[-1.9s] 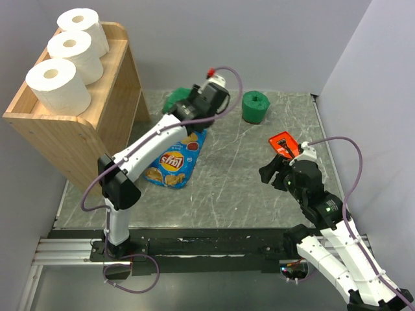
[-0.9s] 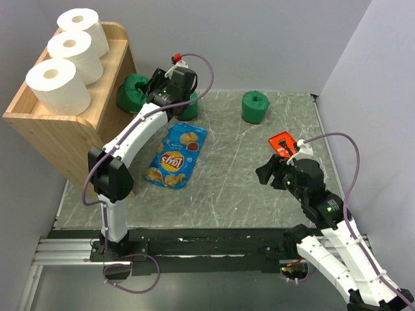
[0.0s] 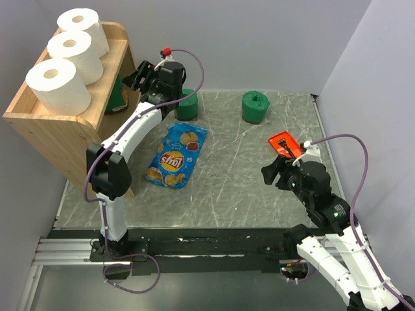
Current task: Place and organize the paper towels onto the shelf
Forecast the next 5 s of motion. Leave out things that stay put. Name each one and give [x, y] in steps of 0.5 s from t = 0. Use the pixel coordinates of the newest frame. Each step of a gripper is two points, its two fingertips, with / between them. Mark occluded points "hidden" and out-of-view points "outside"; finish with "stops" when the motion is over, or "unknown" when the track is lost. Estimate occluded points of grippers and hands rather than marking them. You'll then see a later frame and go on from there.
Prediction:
green wrapped paper towel roll: [255, 107] [255, 107] [255, 107] [255, 107] [255, 107] [255, 107] [255, 107] [254, 107] [251, 107] [250, 108] [247, 114]
robot's left gripper: [124, 80]/[136, 86] [155, 79]/[171, 86] [184, 120]/[206, 131] [187, 136]/[208, 148] [193, 139]/[212, 151] stops
robot's right gripper: [263, 168]/[280, 171] [262, 169]/[279, 171] [262, 149]/[280, 154] [274, 112]/[290, 121] [284, 104]/[296, 114] [275, 96]/[286, 105] [262, 95]/[271, 103] [256, 102]/[265, 108] [255, 103]/[263, 108] stops

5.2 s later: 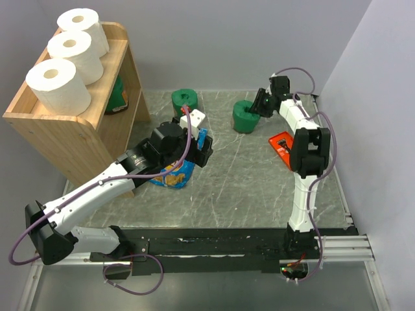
green wrapped paper towel roll: [246, 117] [226, 158] [221, 168] [220, 170] [219, 170] [219, 169] [218, 166] [210, 152] [164, 115] [136, 110] [123, 112]
robot's left gripper: [192, 138]/[212, 151] [192, 137]/[212, 151] [193, 140]/[214, 154] [212, 148]/[230, 165] [219, 163]/[234, 179] [221, 167]/[234, 180] [221, 168]/[228, 175] [213, 152]/[220, 159] [164, 114]/[174, 118] [140, 107]/[151, 110] [130, 111]/[141, 113]
robot's right gripper: [249, 112]/[256, 115] [229, 151]/[236, 151] [220, 157]/[233, 155] [240, 150]/[255, 150] [269, 158]/[286, 163] [273, 157]/[290, 162] [274, 157]/[291, 162] [264, 170]/[281, 173] [257, 175]/[277, 178] stops

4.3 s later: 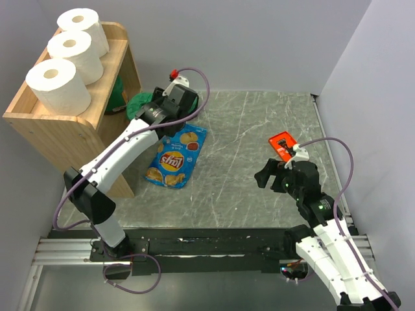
green wrapped paper towel roll: [141, 109] [128, 111] [117, 113] [111, 116] [111, 117] [112, 118] [110, 117] stops
robot's left gripper: [149, 110]/[159, 113] [132, 110]/[143, 112] [124, 112]/[135, 114] [115, 112]/[131, 115] [118, 102]/[138, 105] [127, 122]/[140, 124] [117, 125]/[130, 127] [115, 123]/[129, 124] [146, 118]/[172, 125] [157, 136]/[180, 147] [165, 143]/[187, 155]
robot's right gripper: [256, 175]/[275, 178] [255, 174]/[274, 177] [256, 172]/[275, 174] [255, 172]/[274, 173] [255, 172]/[274, 173] [255, 172]/[274, 173] [255, 172]/[274, 174] [255, 172]/[274, 174] [249, 166]/[267, 171] [233, 127]/[251, 134] [204, 110]/[222, 116]

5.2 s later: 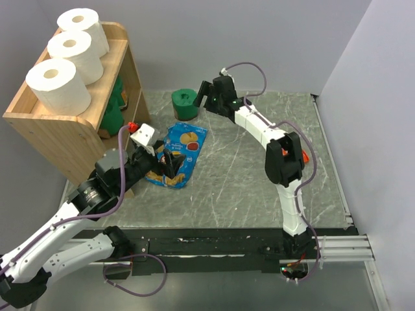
green wrapped paper towel roll: [185, 104] [185, 104] [184, 104] [182, 104] [185, 106] [195, 111] [205, 116] stops
robot's right gripper: [195, 103]/[212, 109] [192, 95]/[208, 101] [188, 98]/[201, 106] [182, 99]/[194, 108] [186, 99]/[195, 106] [199, 103]/[207, 107] [218, 103]/[227, 107] [208, 118]/[221, 124] [205, 113]/[216, 118] stops

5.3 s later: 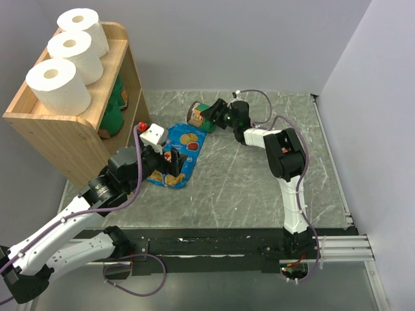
green wrapped paper towel roll: [202, 117] [207, 113] [220, 118] [220, 164] [217, 174] [215, 171] [215, 173] [214, 173] [213, 173] [213, 172] [204, 168]
robot's left gripper: [166, 143]/[187, 155] [166, 143]/[187, 155] [164, 142]/[185, 155] [169, 144]/[189, 158] [171, 137]/[191, 152] [187, 138]/[207, 153] [210, 158]/[226, 175] [217, 165]/[230, 181] [215, 170]/[226, 183] [217, 171]/[224, 178] [207, 167]/[214, 174]
robot's right gripper: [201, 114]/[211, 119] [208, 110]/[212, 113] [218, 116]/[225, 117] [213, 163]/[221, 160] [206, 170]/[221, 162] [229, 146]/[246, 144] [254, 162]/[270, 164] [260, 158]/[276, 161] [262, 157]/[278, 160] stops

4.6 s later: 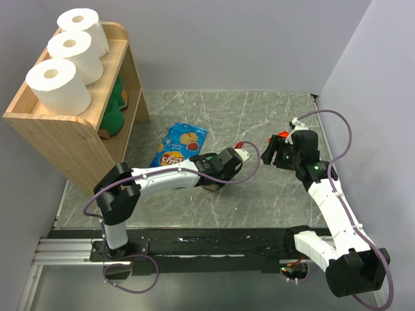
green wrapped paper towel roll: [213, 172] [198, 161] [164, 130] [135, 128] [122, 129] [114, 130] [108, 129] [108, 130] [108, 130] [106, 130] [104, 130]
robot's left gripper: [216, 171]/[223, 178] [205, 161]/[212, 168] [169, 133]/[177, 137] [143, 131]/[153, 133] [132, 131]/[142, 133] [126, 132]/[136, 133] [111, 124]/[133, 125] [132, 119]/[149, 122] [127, 127]/[143, 129] [114, 132]/[131, 133] [108, 132]/[125, 132]

